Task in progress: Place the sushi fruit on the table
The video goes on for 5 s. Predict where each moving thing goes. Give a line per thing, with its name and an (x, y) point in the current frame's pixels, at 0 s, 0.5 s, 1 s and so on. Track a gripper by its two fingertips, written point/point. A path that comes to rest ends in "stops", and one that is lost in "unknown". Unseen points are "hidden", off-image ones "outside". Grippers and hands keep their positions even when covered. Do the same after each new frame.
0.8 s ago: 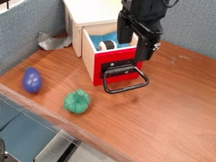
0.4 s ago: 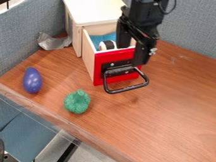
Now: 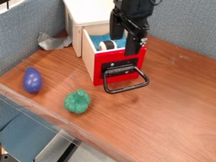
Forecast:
black and white sushi roll: (108, 47) (108, 47) (108, 47) (108, 47) (108, 48) (109, 49) (110, 51) (110, 50) (113, 35) (118, 29) (131, 60)
black robot gripper: (116, 39)/(131, 54) (111, 33)/(123, 47) (111, 33)/(122, 48) (111, 33)/(120, 48) (109, 36)/(119, 51) (109, 40)/(119, 54) (108, 48)/(114, 56) (109, 48)/(114, 55) (112, 33)/(116, 41) (116, 27)/(122, 36) (129, 58)/(134, 68)

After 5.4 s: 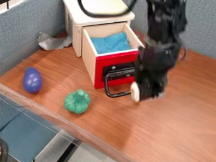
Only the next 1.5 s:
black and white sushi roll: (143, 91) (142, 113) (142, 118) (143, 122)
black robot gripper: (141, 88)/(146, 99) (140, 107)/(145, 118) (136, 95)/(145, 111) (132, 83)/(145, 104)

